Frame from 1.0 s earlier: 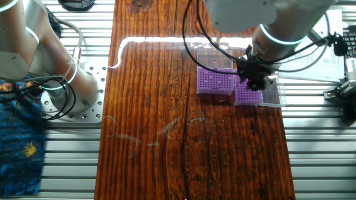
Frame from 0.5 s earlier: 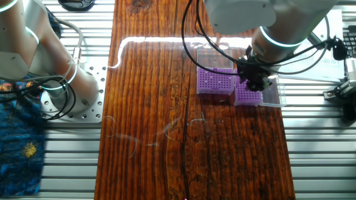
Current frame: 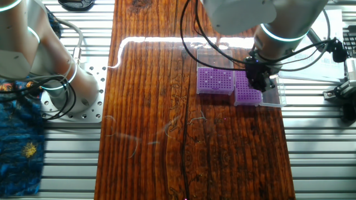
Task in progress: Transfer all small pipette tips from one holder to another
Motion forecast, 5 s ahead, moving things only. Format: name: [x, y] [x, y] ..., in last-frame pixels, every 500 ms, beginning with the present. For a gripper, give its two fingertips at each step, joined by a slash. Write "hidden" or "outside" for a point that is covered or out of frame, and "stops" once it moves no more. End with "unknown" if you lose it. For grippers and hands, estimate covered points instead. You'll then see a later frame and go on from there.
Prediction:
small clear pipette tip: [257, 94] [257, 94] [257, 94] [257, 94] [257, 94] [257, 93] [258, 91] [257, 85] [249, 81] [239, 83] [234, 85]
gripper: [250, 86]/[252, 89] [255, 89]/[257, 91] [256, 89]/[259, 94] [257, 89]/[260, 94] [258, 91]/[259, 93] [258, 92]/[259, 92] [259, 89]/[260, 89] [259, 83]/[259, 84] [248, 79]/[249, 79] [240, 82]/[240, 83] [236, 83]/[236, 84]

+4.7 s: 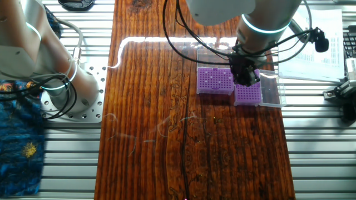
gripper: [237, 82]/[238, 83] [235, 83]/[235, 84] [233, 83]/[234, 84] [233, 83]/[233, 83] [231, 84]/[231, 84] [231, 84]/[231, 85] [231, 84]/[231, 85] [230, 82]/[233, 87] [238, 85]/[239, 87] [240, 88]/[240, 88] [237, 85]/[237, 85]

